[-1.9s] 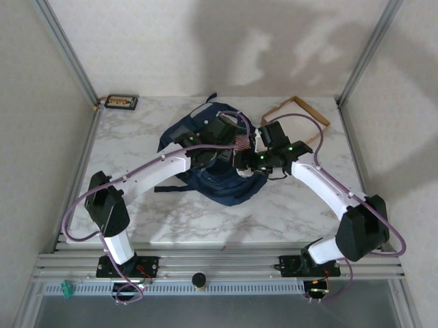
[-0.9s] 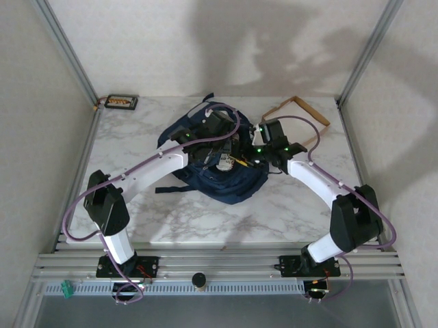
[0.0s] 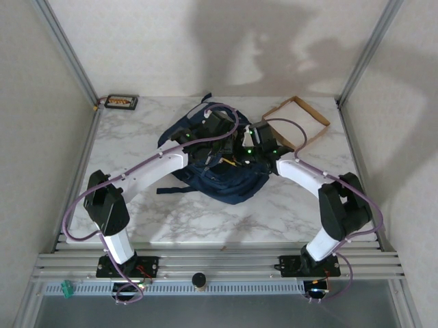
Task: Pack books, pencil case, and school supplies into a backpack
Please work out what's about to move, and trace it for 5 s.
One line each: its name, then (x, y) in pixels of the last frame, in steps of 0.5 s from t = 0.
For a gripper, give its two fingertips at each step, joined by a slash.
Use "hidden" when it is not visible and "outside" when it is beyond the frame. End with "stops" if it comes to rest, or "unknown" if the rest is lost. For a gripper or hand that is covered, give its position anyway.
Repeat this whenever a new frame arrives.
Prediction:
left gripper: (225, 152)/(229, 152) (217, 152)/(221, 154) (201, 152)/(205, 157) (184, 152)/(190, 161) (177, 154)/(182, 164) (174, 156)/(179, 166) (174, 155)/(182, 166) (179, 155)/(186, 165) (192, 160)/(196, 166) (201, 166)/(204, 172) (199, 159)/(203, 166)
right gripper: (222, 159)/(231, 142) (219, 161)/(225, 148) (206, 170)/(210, 160) (194, 178)/(194, 173) (177, 171)/(179, 166) (171, 168)/(174, 163) (188, 170)/(191, 166) (197, 169)/(199, 165) (204, 174)/(206, 170) (215, 179)/(216, 175) (225, 179)/(225, 173)

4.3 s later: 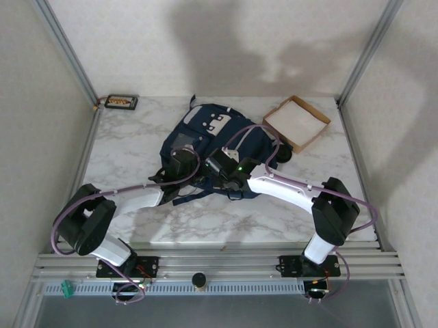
navy blue backpack: (218, 151) (215, 152) (213, 152) (206, 153) (204, 152) (203, 153) (203, 153) (194, 154) (190, 154) stops
left gripper: (202, 169)/(205, 174) (199, 162)/(203, 168) (197, 155)/(202, 162) (179, 146)/(184, 153) (196, 169)/(201, 175) (192, 167)/(196, 173) (187, 165)/(191, 172) (168, 154)/(173, 160) (157, 148)/(163, 153) (159, 149)/(165, 155) (161, 151)/(167, 156)
right gripper: (211, 180)/(212, 175) (221, 179)/(221, 174) (231, 178)/(231, 173) (212, 183)/(211, 178) (213, 186)/(212, 180) (221, 180)/(220, 175) (229, 175)/(228, 169) (222, 174)/(221, 168) (218, 173)/(216, 166) (219, 168)/(217, 162) (219, 164)/(217, 158)

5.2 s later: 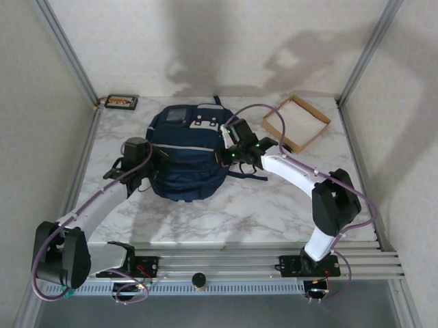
left gripper: (162, 152)/(168, 157) (153, 146)/(160, 152) (145, 140)/(152, 147) (158, 148)/(166, 155) (168, 157)/(175, 162) (164, 159)/(169, 164) (157, 161)/(160, 165) (157, 160)/(160, 165) (153, 158)/(157, 163) (136, 149)/(142, 156) (124, 156)/(140, 155)
right gripper: (219, 163)/(217, 156) (233, 156)/(232, 149) (247, 150)/(247, 142) (233, 159)/(239, 146) (216, 164)/(225, 151) (210, 162)/(214, 151) (202, 163)/(205, 154) (203, 159)/(205, 155) (214, 154)/(216, 150) (262, 154)/(262, 145) (279, 157)/(291, 152)

